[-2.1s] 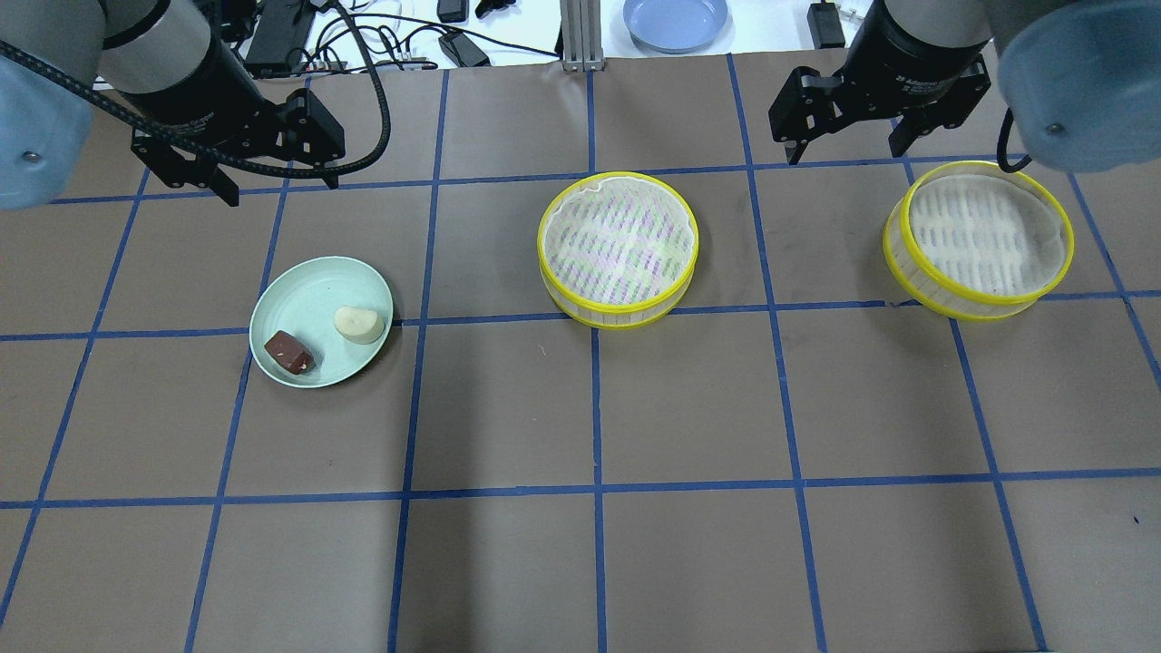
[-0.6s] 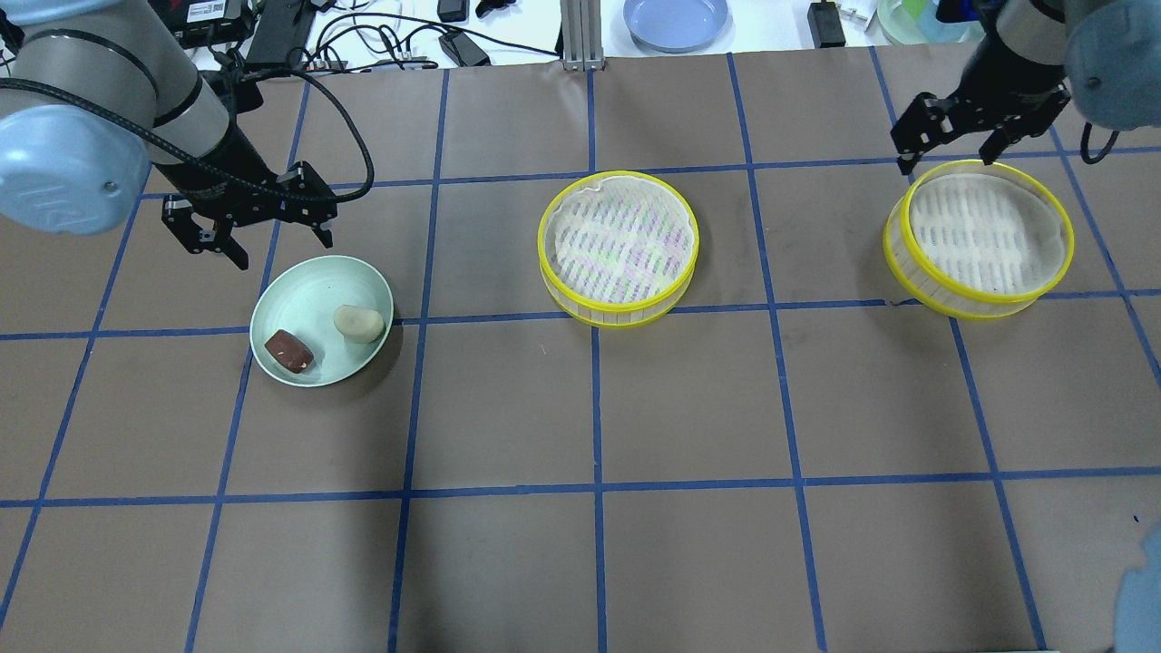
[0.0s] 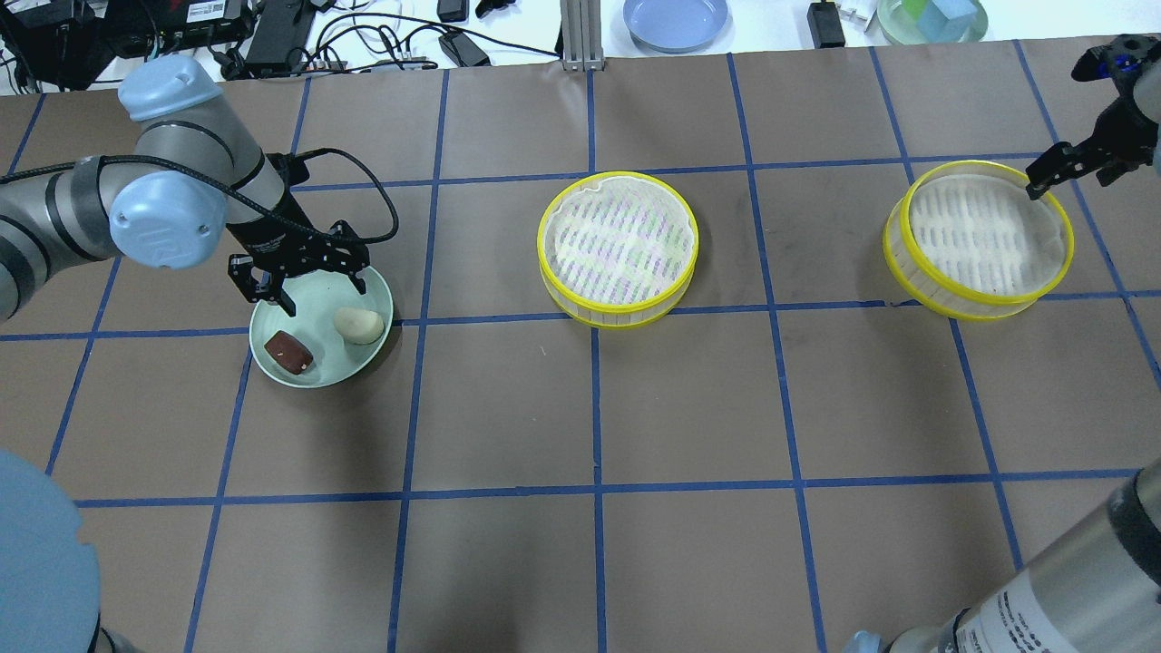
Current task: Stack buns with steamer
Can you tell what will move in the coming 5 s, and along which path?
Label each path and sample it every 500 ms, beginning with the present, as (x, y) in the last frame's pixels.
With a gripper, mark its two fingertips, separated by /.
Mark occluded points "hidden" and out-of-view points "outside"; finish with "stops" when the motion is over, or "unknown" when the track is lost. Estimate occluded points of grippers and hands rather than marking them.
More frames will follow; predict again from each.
white bun: (357, 323) (354, 326) (355, 303) (422, 233) (539, 220) (570, 231) (572, 247) (574, 263) stops
yellow-rimmed steamer basket: (978, 239) (978, 239) (978, 239) (971, 239) (976, 224) (950, 213) (913, 205) (877, 197) (812, 189) (770, 186) (690, 184)
robot's left gripper: (296, 311)/(360, 290) (327, 335)/(372, 320) (340, 310)/(353, 305) (404, 230)/(411, 224) (534, 213)/(538, 209) (574, 243)/(587, 226) (560, 252)/(599, 204) (519, 226)/(567, 178) (356, 235)/(418, 207) (293, 312)/(358, 300) (264, 335)/(328, 331)
robot's right gripper: (1030, 193)/(1096, 181) (1037, 221)/(1096, 212) (1034, 230)/(1067, 225) (1035, 226)/(1041, 225) (1041, 210)/(1046, 209) (1032, 191)/(1038, 190) (1005, 184)/(1011, 184) (980, 182)/(986, 181) (866, 172)/(872, 171) (830, 175)/(836, 175) (733, 184)/(739, 184)

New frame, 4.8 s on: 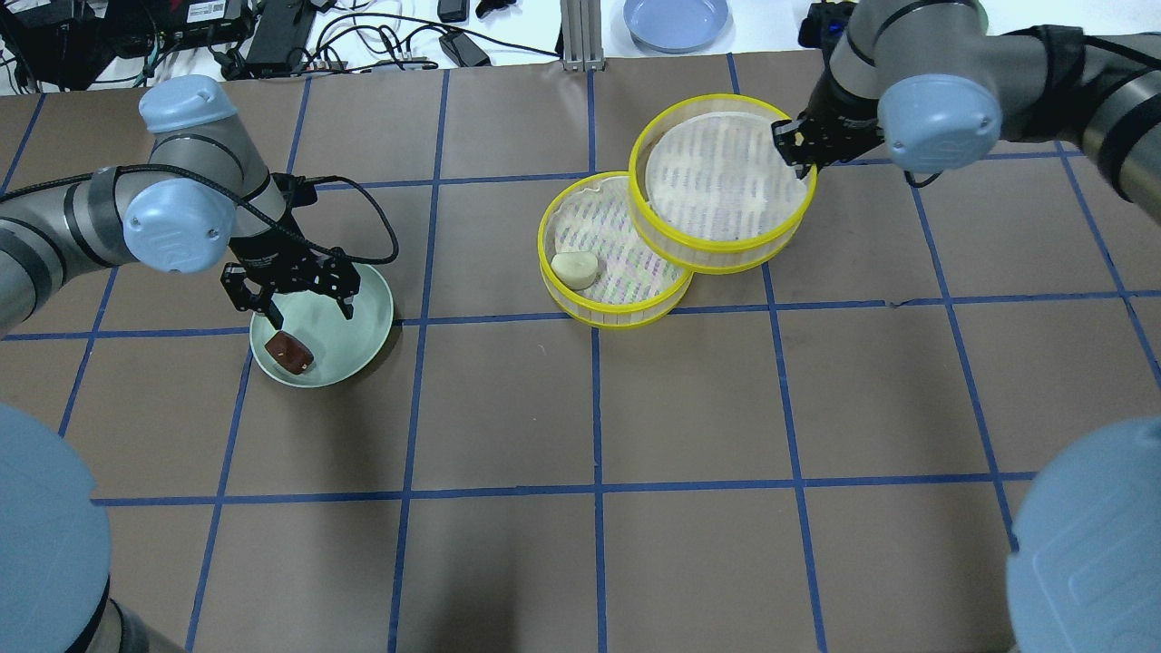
brown bun: (288, 352) (288, 352) (287, 341) (286, 328) (291, 307) (312, 268) (332, 230) (370, 199) (424, 177) (477, 161) (522, 168)
yellow-rimmed steamer basket: (722, 183) (637, 186) (621, 192) (615, 199) (612, 205) (613, 212) (614, 218) stops
robot's left gripper: (275, 333)/(339, 326) (256, 338)/(320, 336) (262, 347)/(322, 346) (285, 345)/(303, 344) (280, 292)/(290, 291) (310, 255)/(317, 252) (332, 213)/(338, 209) (336, 190)/(343, 187) (385, 173)/(391, 169) (475, 154)/(480, 148) (554, 174)/(560, 167)
robot's right gripper: (762, 179)/(768, 179) (710, 191)/(716, 192) (696, 202)/(702, 203) (705, 207)/(711, 207) (690, 210)/(696, 211) (693, 216)/(699, 217) (694, 226)/(700, 227) (688, 233)/(705, 235) (675, 203)/(739, 207) (710, 131)/(787, 130) (769, 90)/(858, 83)

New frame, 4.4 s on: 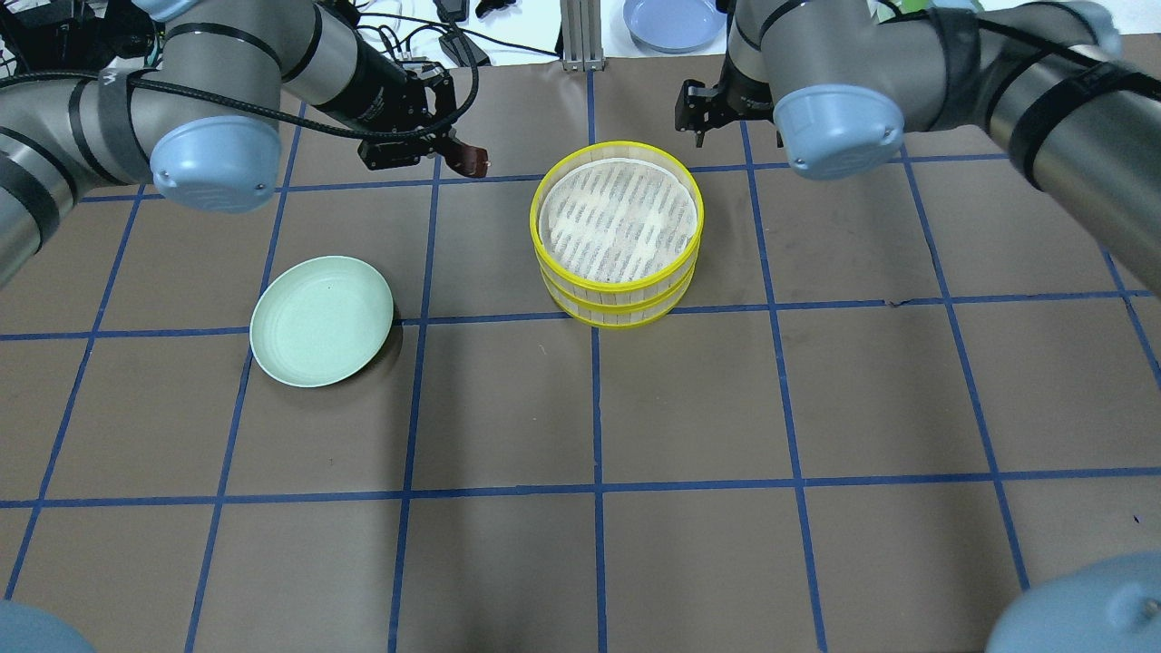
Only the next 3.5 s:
brown bun: (466, 160) (512, 167) (557, 174) (595, 180) stops
robot's left gripper: (452, 156)/(457, 150) (546, 167)/(551, 161) (556, 189)/(578, 163) (483, 169)/(539, 123) (297, 171)/(376, 153) (225, 192)/(314, 178) stops
robot's right gripper: (700, 145)/(774, 146) (759, 97)/(846, 92) (776, 87)/(867, 78) (775, 90)/(865, 81) (775, 90)/(865, 82) (775, 90)/(865, 81) (776, 90)/(866, 82) (784, 99)/(878, 90)

